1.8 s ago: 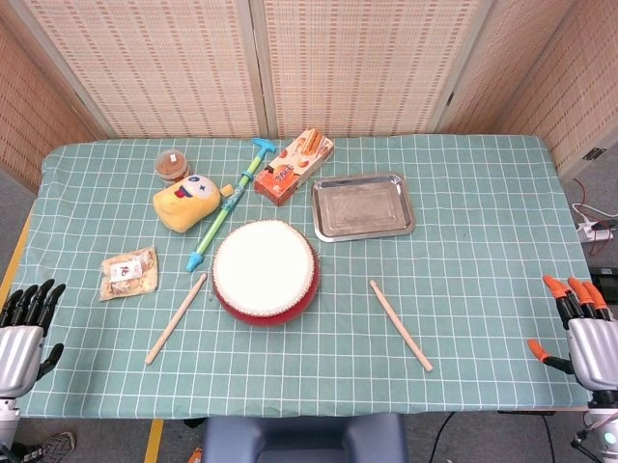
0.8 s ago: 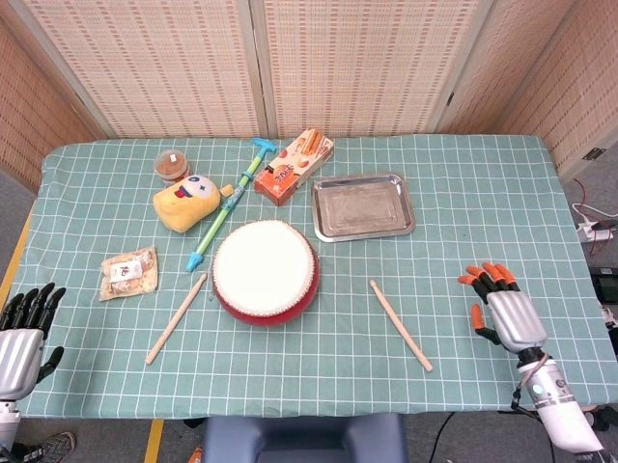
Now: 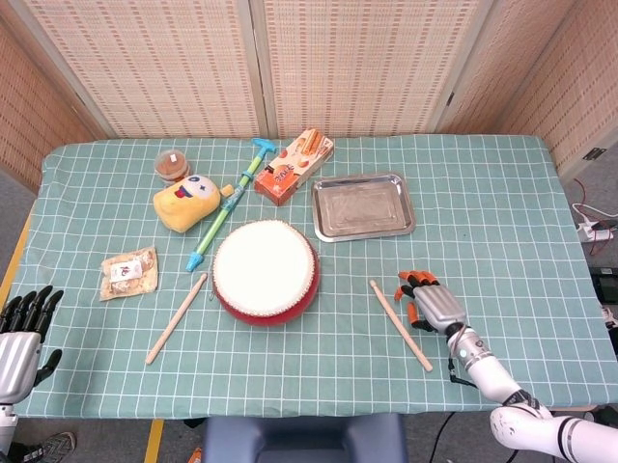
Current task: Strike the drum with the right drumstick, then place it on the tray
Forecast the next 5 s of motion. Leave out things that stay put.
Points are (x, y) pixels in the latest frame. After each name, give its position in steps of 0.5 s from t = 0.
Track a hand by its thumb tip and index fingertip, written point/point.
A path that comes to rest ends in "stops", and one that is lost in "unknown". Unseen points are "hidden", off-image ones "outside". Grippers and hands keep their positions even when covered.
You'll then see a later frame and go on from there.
wooden drumstick: (401, 325) (390, 327) (380, 329) (380, 329) (380, 328) (386, 315) (392, 292) (400, 271) (410, 268) (411, 277) (421, 283)
left robot hand: (59, 352)/(61, 292) (59, 353)/(61, 293) (57, 354)/(59, 296) (56, 356)/(57, 297) (54, 357)/(54, 297) (51, 358)/(51, 298) (51, 360)/(52, 300) (53, 361)/(55, 301) (55, 362)/(57, 302) stops
right robot hand: (410, 306)/(397, 297) (385, 317)/(372, 308) (376, 333)/(363, 312) (374, 335)/(366, 312) (361, 331)/(357, 317) (364, 319)/(362, 308) (381, 293)/(380, 283) (402, 267)/(401, 256) (414, 262)/(410, 253) (411, 274)/(408, 262) (402, 292)/(401, 275)

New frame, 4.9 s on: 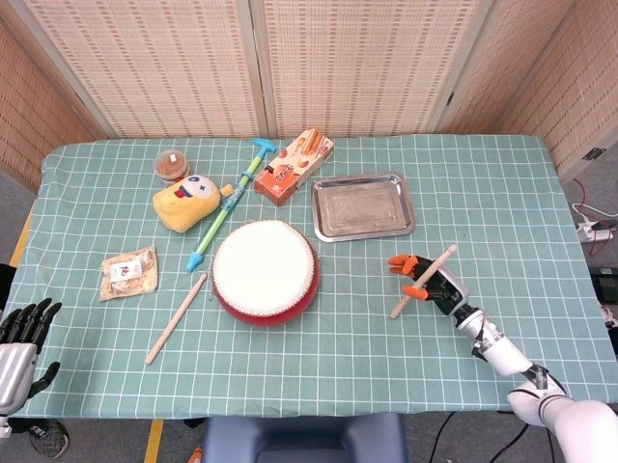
wooden drumstick: (423, 283) (415, 287) (405, 288) (394, 292) (388, 296) (390, 290) (391, 273) (347, 234) (326, 239) (326, 238) (333, 240)
right robot hand: (405, 288)/(405, 271) (389, 309)/(388, 290) (378, 318)/(380, 304) (369, 322)/(386, 312) (367, 321)/(395, 314) (373, 307)/(397, 310) (379, 282)/(400, 286) (349, 240)/(365, 240) (326, 243)/(342, 244) (327, 242)/(342, 241) (333, 244)/(348, 242)

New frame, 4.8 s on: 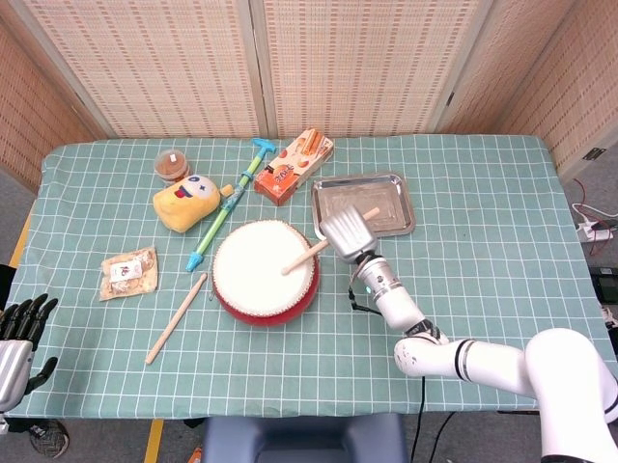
wooden drumstick: (330, 241) (337, 240) (331, 231) (331, 231) (331, 237) (359, 215) (398, 209) (388, 210) (380, 207) (380, 181) (380, 182)
right robot hand: (330, 244)/(345, 242) (337, 243)/(352, 242) (333, 237)/(350, 236) (333, 237)/(349, 236) (334, 242)/(350, 241) (361, 222)/(379, 221) (397, 218)/(412, 216) (387, 219)/(397, 208) (376, 225)/(379, 188) (388, 228)/(390, 187) (452, 256)/(454, 213)

